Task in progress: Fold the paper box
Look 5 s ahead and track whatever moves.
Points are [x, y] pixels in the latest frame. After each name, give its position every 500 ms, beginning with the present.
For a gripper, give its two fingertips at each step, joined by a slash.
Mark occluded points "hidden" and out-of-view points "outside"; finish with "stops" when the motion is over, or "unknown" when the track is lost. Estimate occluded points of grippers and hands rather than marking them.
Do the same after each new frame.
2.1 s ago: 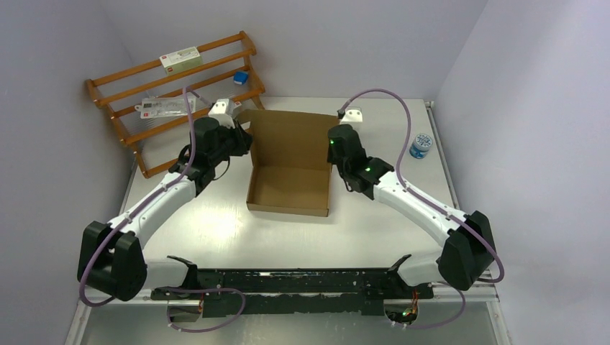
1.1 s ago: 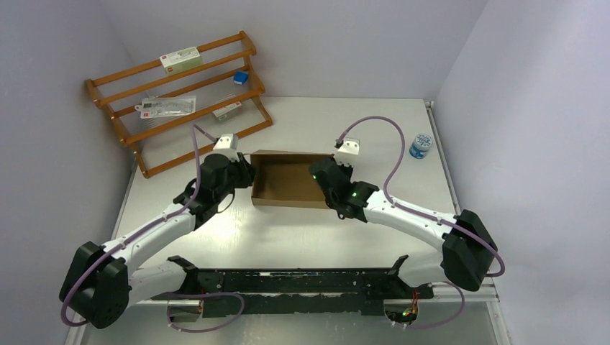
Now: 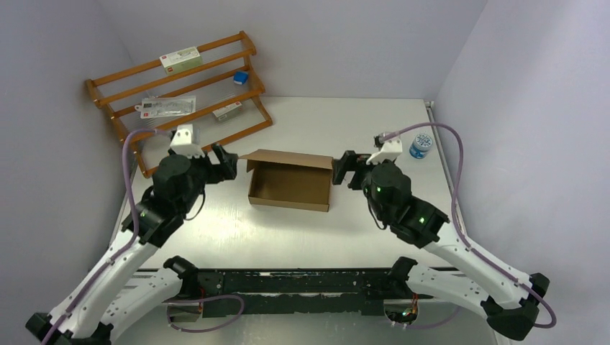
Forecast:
brown cardboard box: [290, 180] [290, 180] [290, 181] [291, 183] [291, 184] [291, 184] [291, 185] [291, 185] [291, 183] [281, 179] [278, 174]
robot's left gripper: [210, 157]/[237, 155] [236, 143]/[260, 144] [245, 180]/[257, 181] [241, 194]/[253, 194] [241, 194]/[253, 194] [232, 188]/[250, 186] [205, 166]/[234, 164] [188, 168]/[217, 166] [192, 168]/[220, 167] [194, 167]/[222, 167] [176, 143]/[208, 143]
robot's right gripper: [333, 160]/[362, 160] [318, 159]/[347, 157] [323, 184]/[350, 181] [323, 195]/[346, 194] [325, 195]/[347, 195] [321, 193]/[343, 188] [291, 216]/[307, 196] [287, 229]/[291, 208] [288, 210]/[288, 207] [281, 192]/[281, 192] [283, 169]/[283, 169]

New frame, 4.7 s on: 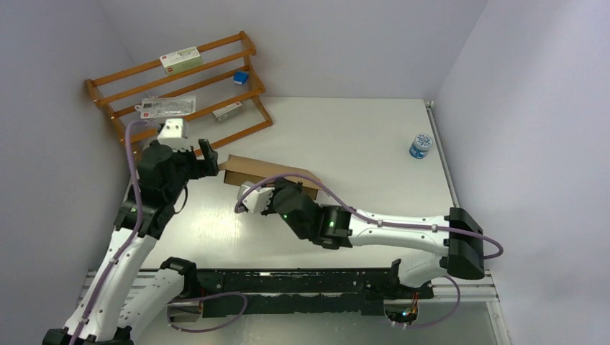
brown cardboard box: [273, 177] [282, 172] [289, 169] [291, 168] stops
robot's left gripper: [185, 153]/[215, 152] [182, 143]/[213, 145] [213, 146]/[238, 155] [220, 141]/[242, 152] [225, 141]/[244, 150] [230, 140]/[246, 148] [237, 139]/[246, 144] [244, 145]/[245, 146] [248, 153]/[248, 153] stops
robot's right gripper: [276, 176]/[277, 176] [288, 161]/[288, 161] [290, 146]/[290, 144] [292, 157]/[298, 136] [321, 149]/[339, 134] [341, 153]/[356, 146] [342, 152]/[342, 152] stops

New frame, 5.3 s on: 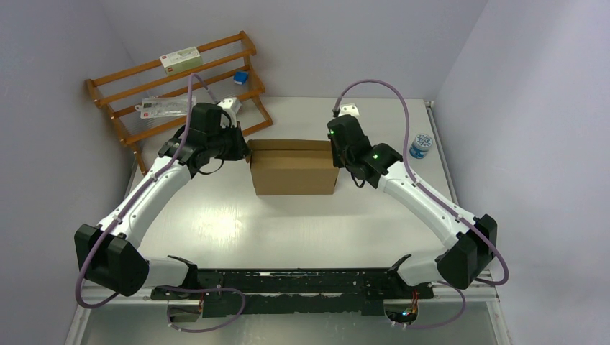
robot's right gripper: [339, 153]/[339, 153] [337, 151]/[337, 151] [334, 152]/[334, 152] [333, 152]/[333, 152] [332, 152]/[332, 152] [335, 152]/[335, 152] [334, 151]/[334, 151] [334, 150]/[334, 150] [333, 153]/[333, 153] [330, 155]/[330, 155] [318, 160]/[334, 158]

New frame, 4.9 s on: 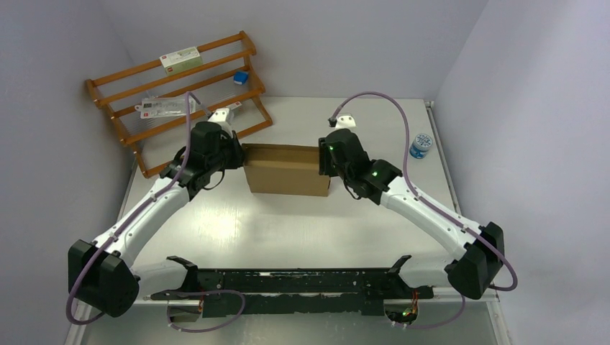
robot's left gripper: [245, 155]/[247, 155] [236, 157]/[255, 157] [238, 147]/[253, 145] [246, 154]/[252, 153] [240, 160]/[255, 158] [238, 139]/[251, 137] [248, 143]/[256, 142] [248, 155]/[254, 154] [241, 153]/[255, 150] [248, 146]/[256, 144] [242, 155]/[249, 153]
robot's right gripper: [320, 160]/[333, 158] [324, 144]/[345, 145] [331, 140]/[346, 143] [328, 150]/[338, 152] [330, 157]/[343, 159] [335, 153]/[348, 154] [334, 159]/[344, 160] [333, 163]/[343, 165] [332, 164]/[342, 165] [331, 164]/[341, 166] [328, 166]/[337, 168]

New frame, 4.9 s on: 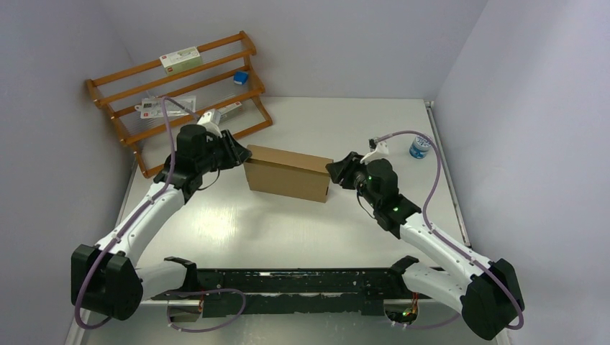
robot's left gripper: [242, 155]/[249, 153] [242, 156]/[247, 154] [235, 166]/[244, 162] [242, 165]/[245, 164] [242, 166]/[245, 164] [241, 168]/[244, 166] [239, 169]/[244, 166] [237, 188]/[243, 185] [228, 198]/[240, 192] [195, 166]/[220, 163] [173, 175]/[204, 175]
robot's right gripper: [329, 166]/[337, 168] [326, 167]/[332, 169] [327, 164]/[332, 166] [330, 162]/[333, 164] [330, 159]/[333, 160] [329, 162]/[332, 163] [330, 167]/[334, 167] [330, 182]/[338, 182] [334, 190]/[348, 189] [353, 169]/[377, 170] [394, 166]/[422, 172]

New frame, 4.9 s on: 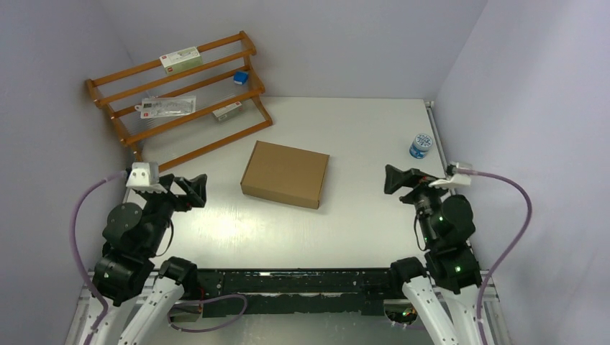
robot's left gripper: [174, 173]/[204, 173] [174, 176]/[204, 176] [175, 175]/[205, 175] [175, 174]/[206, 174] [176, 174]/[206, 173] [177, 174]/[207, 174] [179, 174]/[209, 174] [179, 174]/[209, 174] [181, 174]/[211, 174] [183, 174]/[213, 175] [189, 173]/[218, 175]
robot's right gripper: [389, 164]/[417, 170] [403, 174]/[433, 181] [399, 176]/[429, 180] [399, 177]/[430, 180] [399, 177]/[430, 181] [399, 178]/[429, 181] [399, 178]/[429, 181] [399, 178]/[429, 181] [398, 178]/[429, 181] [398, 178]/[428, 181] [392, 176]/[421, 179]

